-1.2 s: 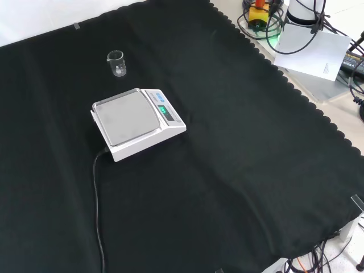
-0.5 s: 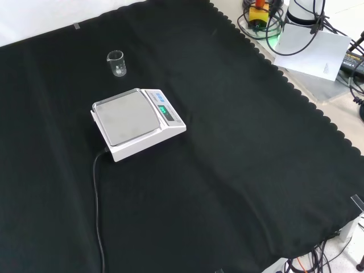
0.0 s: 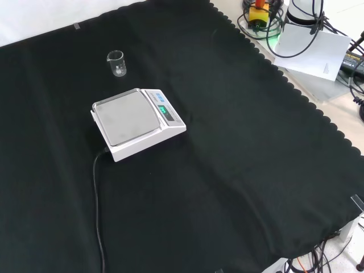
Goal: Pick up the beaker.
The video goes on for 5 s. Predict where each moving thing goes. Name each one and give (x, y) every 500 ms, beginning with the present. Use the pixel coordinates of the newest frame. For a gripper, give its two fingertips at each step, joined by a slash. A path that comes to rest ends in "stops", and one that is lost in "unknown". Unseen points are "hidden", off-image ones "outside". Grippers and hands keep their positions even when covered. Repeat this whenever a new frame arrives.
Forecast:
black and white two-finger gripper: outside (142, 14)/(180, 19) (131, 36)/(166, 39) (121, 33)/(154, 37) (113, 38)/(144, 41) (108, 45)/(137, 47) (103, 53)/(131, 54) (96, 58)/(127, 59) (87, 58)/(126, 61) (83, 60)/(126, 64) (94, 63)/(127, 65)

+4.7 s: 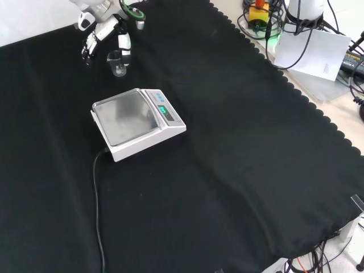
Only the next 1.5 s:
small glass beaker: (117, 64) (117, 62) (117, 55) (117, 45)
black and white two-finger gripper: (88, 64)/(126, 66) (98, 63)/(127, 64) (103, 57)/(128, 58) (103, 47)/(129, 48)

